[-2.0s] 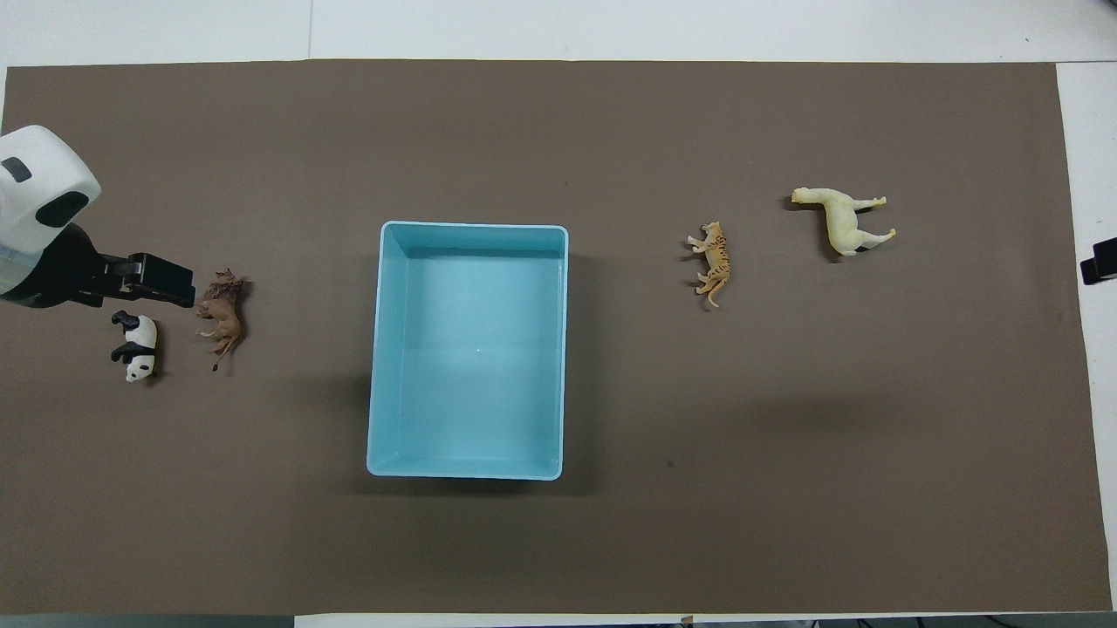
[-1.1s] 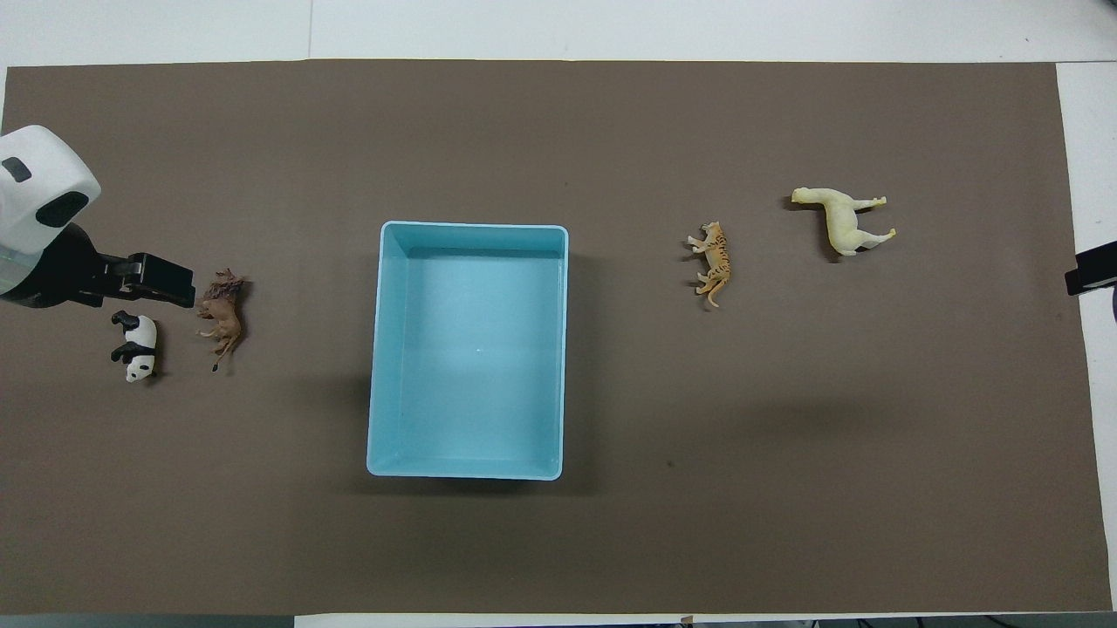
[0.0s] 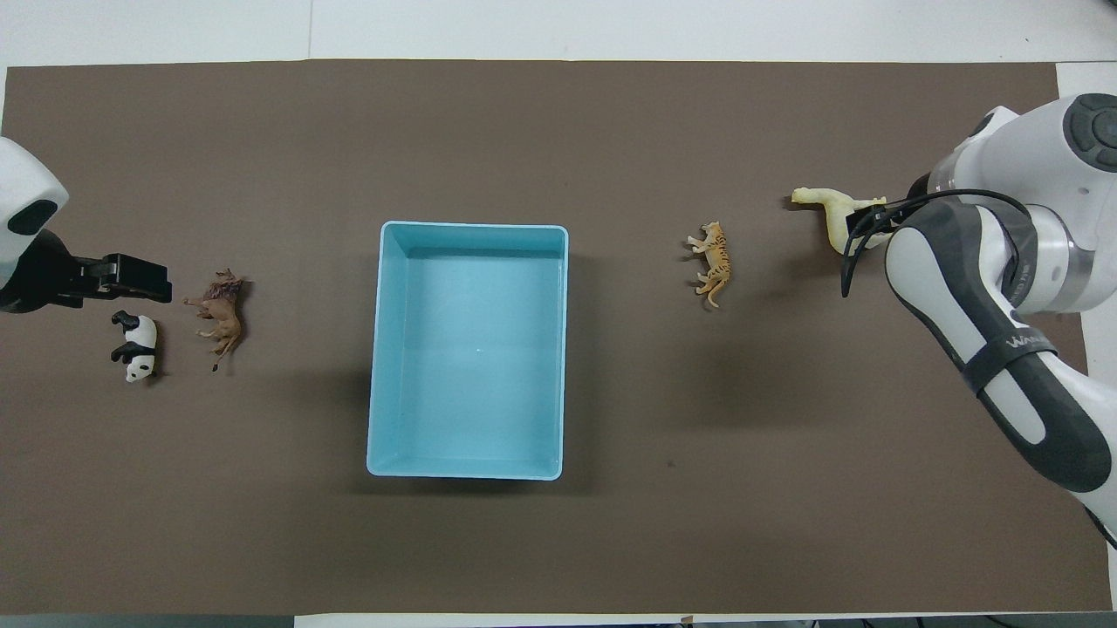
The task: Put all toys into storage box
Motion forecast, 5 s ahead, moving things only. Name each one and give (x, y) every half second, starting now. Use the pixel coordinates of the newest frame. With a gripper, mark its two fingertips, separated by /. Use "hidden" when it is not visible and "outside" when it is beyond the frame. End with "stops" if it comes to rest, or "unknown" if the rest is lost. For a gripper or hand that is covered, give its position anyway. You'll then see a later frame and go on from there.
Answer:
black and white toy panda: (136, 345) (136, 345) (136, 345) (135, 345) (130, 330) (259, 328) (439, 362) (441, 372) (417, 373) stops
cream toy llama: (843, 218) (843, 218) (843, 218) (844, 220) (865, 207) (925, 197) (958, 197) (937, 197) (826, 213) (579, 298) hidden
robot's left gripper: (162, 290)/(79, 295) (121, 321)/(49, 331) (145, 332)/(81, 344) (162, 343)/(118, 351) (149, 331)/(121, 336) (278, 312)/(250, 320) (455, 348)/(430, 361) (431, 333)/(368, 366) (264, 294)/(195, 311) (214, 278)/(147, 285) (235, 291)/(172, 297)
robot's right gripper: (922, 219)/(857, 230) (877, 211)/(817, 227) (874, 215)/(818, 231) (854, 223)/(827, 231) (862, 215)/(835, 223) (948, 205)/(915, 214) (973, 209)/(938, 218) (947, 208)/(912, 216) (690, 262)/(652, 264) (516, 322)/(485, 323) (509, 334)/(465, 332)

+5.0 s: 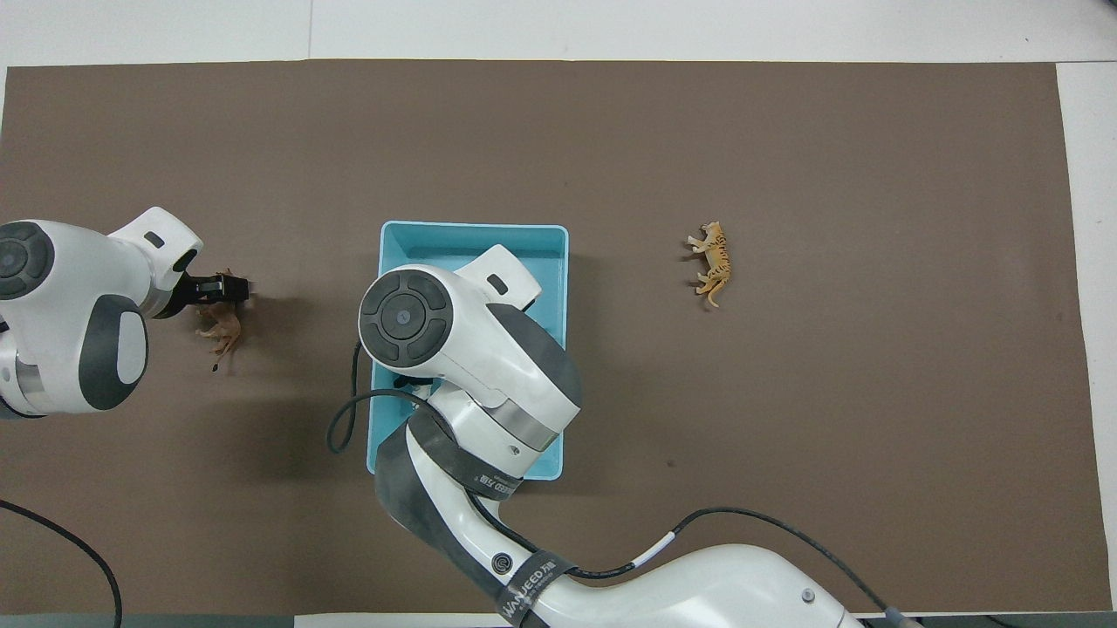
brown toy lion: (222, 314) (221, 314) (217, 310) (231, 293) (423, 318) (447, 281) (452, 279) (452, 279) hidden (452, 279) (452, 279)
orange toy tiger: (712, 262) (712, 262) (712, 262) (712, 262) (712, 262) (718, 261) (715, 253) (577, 258) hidden (490, 290) (490, 290)
robot's left gripper: (236, 292)/(173, 298) (242, 297)/(185, 302) (226, 291)/(196, 295) (298, 274)/(265, 284) (436, 301)/(400, 320) (371, 280)/(306, 316) (250, 289)/(168, 308) (198, 282)/(116, 295) (206, 306)/(125, 312) (219, 298)/(140, 302) (231, 309)/(150, 310)
robot's right gripper: (512, 334)/(466, 332) (624, 278)/(551, 267) (782, 208)/(714, 202) (758, 240)/(696, 239) (752, 247)/(693, 248) (739, 244)/(695, 246) (709, 241)/(698, 242) (576, 241)/(564, 240) (501, 299)/(474, 299) (570, 269)/(499, 261) (838, 166)/(755, 169)

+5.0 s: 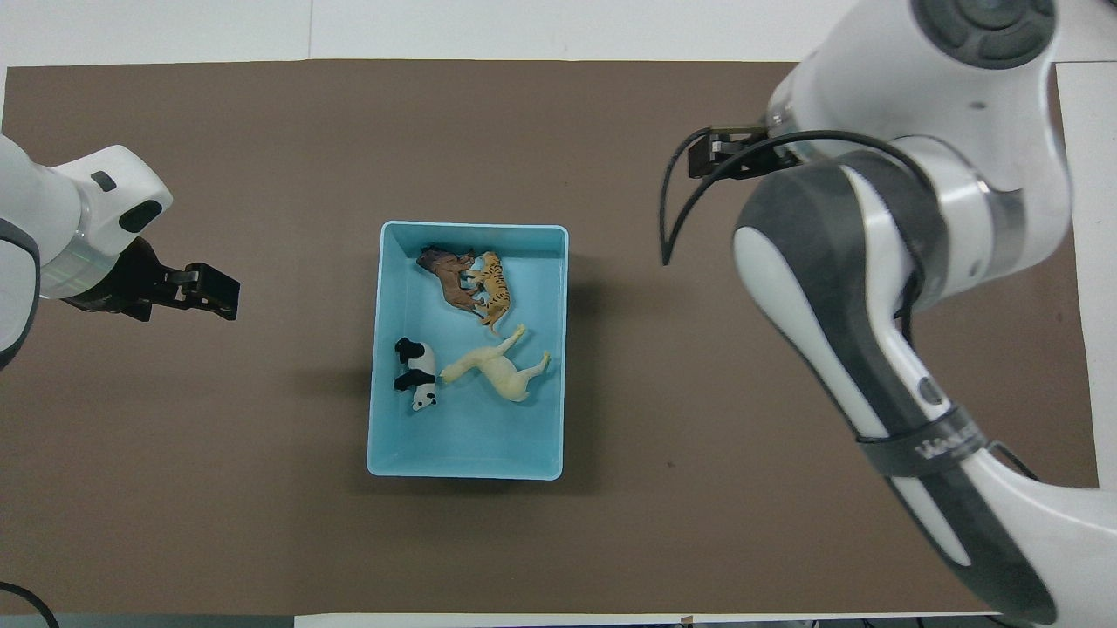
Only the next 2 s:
robot's left gripper: (229, 309)/(149, 311) (233, 303)/(153, 304) (225, 298)/(144, 300) (199, 264)/(110, 265) (213, 268)/(123, 266)
robot's right gripper: (816, 171)/(734, 172) (1012, 159)/(927, 158) (1115, 253)/(1023, 243) outside/(1042, 261) outside/(1059, 251)

